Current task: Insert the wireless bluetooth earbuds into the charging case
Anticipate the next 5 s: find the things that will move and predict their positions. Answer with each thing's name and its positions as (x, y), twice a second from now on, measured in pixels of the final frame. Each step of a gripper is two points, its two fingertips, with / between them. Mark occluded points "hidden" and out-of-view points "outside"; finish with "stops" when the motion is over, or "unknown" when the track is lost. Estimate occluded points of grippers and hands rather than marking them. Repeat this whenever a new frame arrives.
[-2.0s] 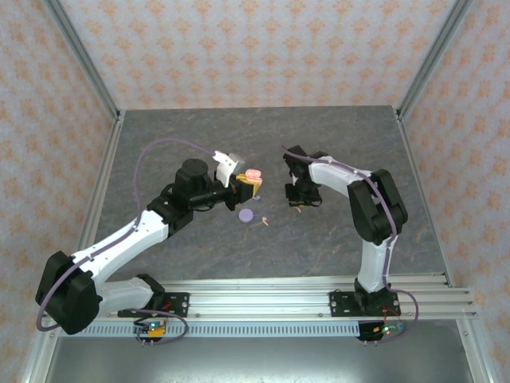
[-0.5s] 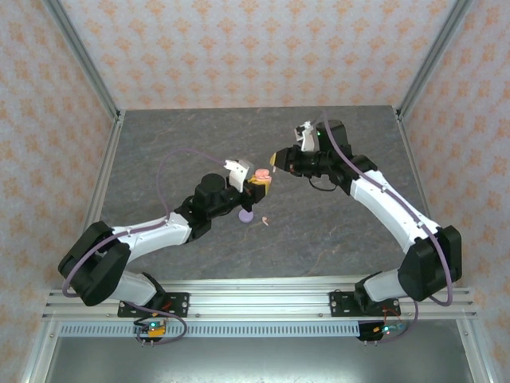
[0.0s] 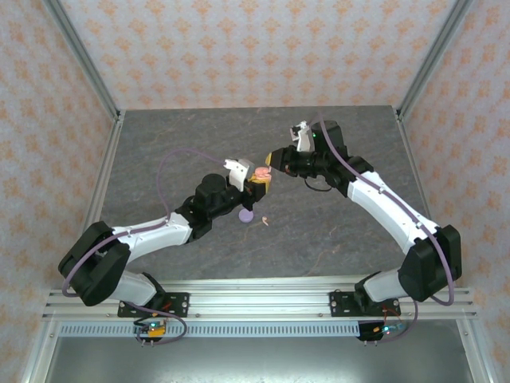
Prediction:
pink charging case: (263, 175) (264, 172) (264, 170) (263, 170) (259, 174) (253, 177) stops
pink earbud: (270, 168) (268, 168) (268, 168) (270, 169) (284, 176) (300, 198) (306, 207) stops
robot's left gripper: (263, 178)/(267, 181) (265, 174)/(268, 176) (265, 173)/(269, 175) (266, 172)/(269, 175) (257, 178)/(261, 180) (251, 181)/(255, 183) stops
robot's right gripper: (267, 161)/(270, 162) (265, 161)/(268, 162) (265, 163)/(268, 164) (267, 162)/(269, 163) (284, 169)/(287, 169) (303, 196)/(306, 197) (303, 201)/(308, 203) (300, 198)/(312, 198) (300, 203)/(310, 202) stops

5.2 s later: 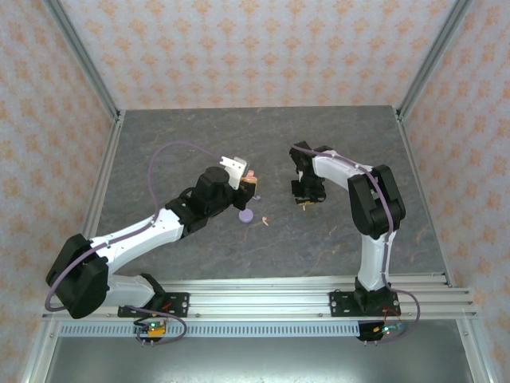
pink charging case: (250, 177) (254, 181) (258, 184) (267, 183) (269, 181) (270, 179) (271, 177) (271, 176) (266, 179) (259, 181) (245, 180)
pink earbud: (304, 207) (297, 194) (291, 181) (282, 175) (278, 174) (276, 175) (275, 176) (273, 176) (269, 179) (263, 181) (249, 180)
robot's left gripper: (249, 181)/(253, 183) (250, 180)/(255, 182) (259, 188)/(263, 190) (268, 189)/(271, 191) (271, 182)/(274, 184) (272, 181)/(275, 184) (272, 181)/(275, 183) (272, 180)/(275, 183) (271, 179)/(275, 182) (259, 184)/(263, 187) (244, 183)/(248, 185)
robot's right gripper: (303, 203)/(307, 203) (304, 201)/(307, 201) (291, 175)/(294, 176) (282, 166)/(285, 166) (274, 171)/(277, 171) (273, 169)/(276, 170) (273, 170)/(277, 170) (272, 172)/(277, 173) (273, 173)/(283, 175) (288, 173)/(301, 176) (278, 200)/(287, 201)

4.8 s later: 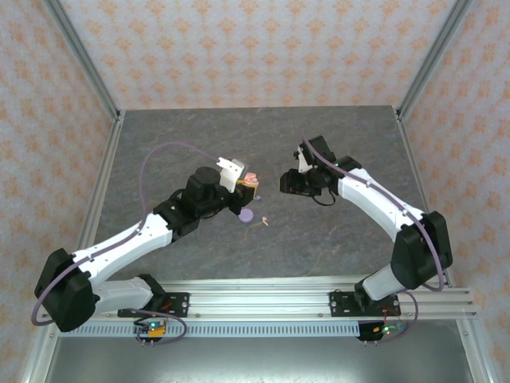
pink charging case: (251, 180) (237, 181) (232, 181) (230, 180) (230, 181) (231, 181) (232, 182) stops
pink earbud: (254, 180) (240, 181) (236, 180) (233, 180) (233, 180) (234, 180) (235, 181) stops
pink earbud: (265, 220) (265, 220) hidden hidden hidden hidden hidden (289, 210) hidden hidden hidden
robot's left gripper: (250, 184)/(254, 187) (235, 185)/(240, 187) (229, 184)/(234, 186) (228, 184)/(233, 186) (228, 184)/(232, 186) (229, 185)/(234, 187) (231, 186)/(236, 188) stops
robot's right gripper: (283, 187)/(294, 189) (268, 217)/(275, 216) (264, 223)/(269, 222) (265, 221)/(268, 220) (275, 213)/(277, 213) (286, 210)/(293, 209) (281, 198)/(292, 197) (288, 202)/(291, 201) (288, 213)/(290, 213) (292, 215)/(293, 214) (295, 206)/(296, 206)

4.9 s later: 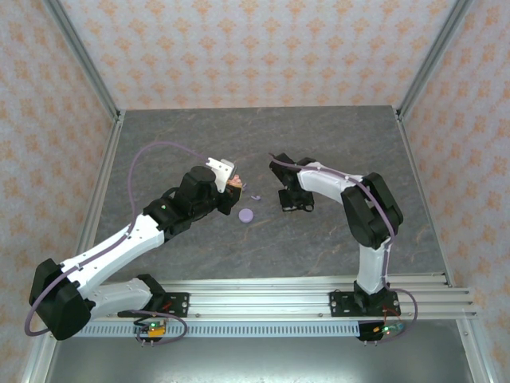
pink charging case: (235, 182) (235, 182) (235, 182) (235, 182) (235, 182) (235, 182) (235, 182) (235, 182) (241, 184) (248, 188) (256, 191)
pink earbud: (238, 181) (238, 181) (238, 181) (238, 181) (238, 181) (238, 181) (238, 181) (238, 181) (244, 184) (252, 187) (259, 190)
pink earbud: hidden (290, 210) (290, 208) (290, 208) (290, 208) (289, 208) (289, 208) (289, 208) (289, 202) (288, 195) (288, 188)
robot's left gripper: (234, 185)/(239, 187) (234, 185)/(239, 187) (234, 185)/(239, 187) (234, 185)/(239, 187) (234, 185)/(239, 187) (234, 185)/(239, 187) (234, 185)/(239, 187) (234, 185)/(239, 187) (238, 187)/(242, 189) (252, 195)/(256, 197) (257, 196)/(260, 198)
robot's right gripper: (295, 208)/(297, 208) (294, 205)/(298, 204) (284, 204)/(297, 204) (285, 203)/(296, 204) (286, 205)/(295, 206) (287, 205)/(294, 205) (287, 205)/(294, 205) (289, 205)/(293, 205) (295, 196)/(299, 197) (293, 193)/(297, 194) (288, 183)/(292, 184)

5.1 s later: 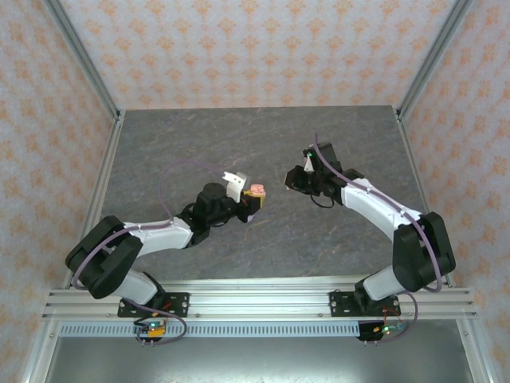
pink charging case: (257, 191) (265, 185) (273, 179) (276, 176) (276, 176) (276, 176) (277, 176) stops
pink earbud: (261, 191) (269, 185) (277, 178) (279, 176) (279, 176) hidden hidden hidden hidden (283, 180) hidden
pink earbud: (288, 187) (283, 179) (278, 171) (275, 172) (274, 173) (273, 173) (274, 174) (275, 175) stops
robot's left gripper: (258, 195)/(262, 197) (262, 189)/(266, 191) (275, 183)/(278, 185) (278, 180)/(281, 181) (278, 179)/(281, 181) (278, 179)/(281, 181) (280, 179)/(283, 181) (280, 179)/(283, 181) (280, 179)/(283, 182) stops
robot's right gripper: (288, 181)/(291, 182) (285, 170)/(288, 171) (278, 162)/(281, 163) (274, 164)/(277, 165) (275, 166)/(278, 167) (275, 168)/(278, 168) (275, 169)/(280, 170) (277, 171)/(283, 171) (278, 171)/(286, 171) (279, 168)/(287, 168) (275, 173)/(283, 173)

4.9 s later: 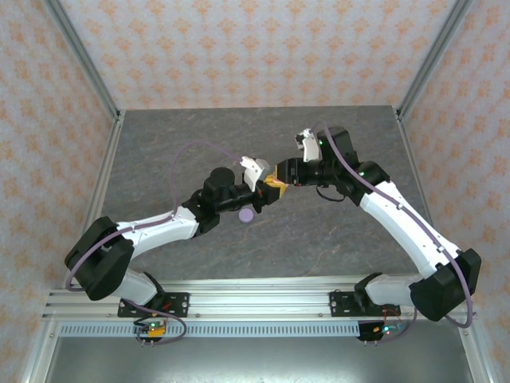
pink charging case: (280, 179) (280, 179) (282, 182) (284, 185) (285, 188) (285, 188) (283, 187) (280, 169) (276, 160) (273, 156) (271, 157)
pink earbud: (277, 178) hidden (280, 183) (281, 186) (283, 189) (283, 188) hidden hidden hidden hidden hidden
robot's left gripper: (281, 182)/(284, 185) (282, 182)/(285, 185) (282, 186)/(285, 190) (285, 191)/(287, 196) (286, 193)/(288, 197) (286, 191)/(288, 195) (282, 187)/(284, 191) (279, 173)/(283, 176) (271, 158)/(276, 159) (275, 158)/(279, 158) (271, 160)/(275, 160)
robot's right gripper: (276, 172)/(283, 172) (276, 172)/(284, 172) (302, 163)/(307, 164) (295, 173)/(295, 173) (287, 175)/(287, 175) (283, 175)/(283, 176) (282, 176)/(283, 176) (304, 171)/(306, 171) (315, 173)/(318, 174) (315, 175)/(318, 176) (315, 178)/(317, 179)

